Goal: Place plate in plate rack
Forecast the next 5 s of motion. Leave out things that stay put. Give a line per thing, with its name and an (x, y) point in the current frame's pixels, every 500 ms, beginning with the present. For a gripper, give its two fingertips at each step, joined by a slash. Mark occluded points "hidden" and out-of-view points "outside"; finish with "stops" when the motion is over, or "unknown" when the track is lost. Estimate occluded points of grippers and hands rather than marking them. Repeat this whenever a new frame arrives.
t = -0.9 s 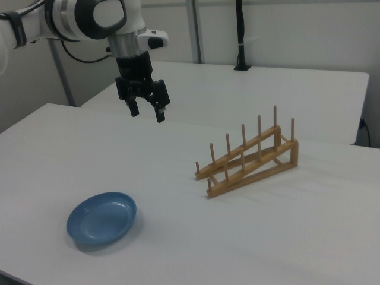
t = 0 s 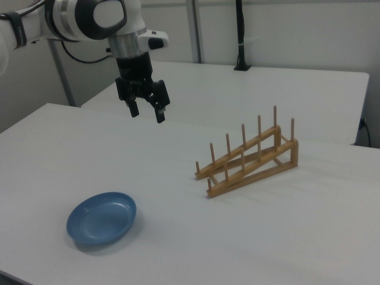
blue plate: (102, 219) (102, 219) (102, 219) (101, 218) (99, 216) (109, 202) (155, 166) (200, 131) (231, 108) (240, 104) (248, 103)
gripper: (161, 122)/(137, 117) (160, 132)/(131, 130) (146, 166)/(116, 168) (142, 197)/(123, 199) (135, 205)/(130, 206) (137, 195)/(136, 195) (166, 152)/(165, 153) (220, 119)/(218, 119) (258, 95)/(257, 95) (266, 84)/(265, 84) (269, 103)/(267, 103)

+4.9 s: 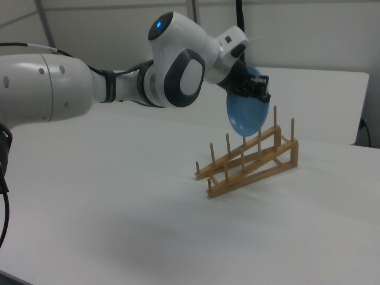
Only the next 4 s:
blue plate: (248, 102) (248, 109) (248, 116) (249, 125) (252, 138) stops
gripper: (269, 99)/(267, 99) (269, 111)/(268, 112) (269, 113)/(268, 114) (269, 116)/(267, 117) (277, 111)/(256, 115) (259, 103)/(236, 104) (206, 114)/(186, 109) (165, 126)/(145, 121) (153, 129)/(132, 122)

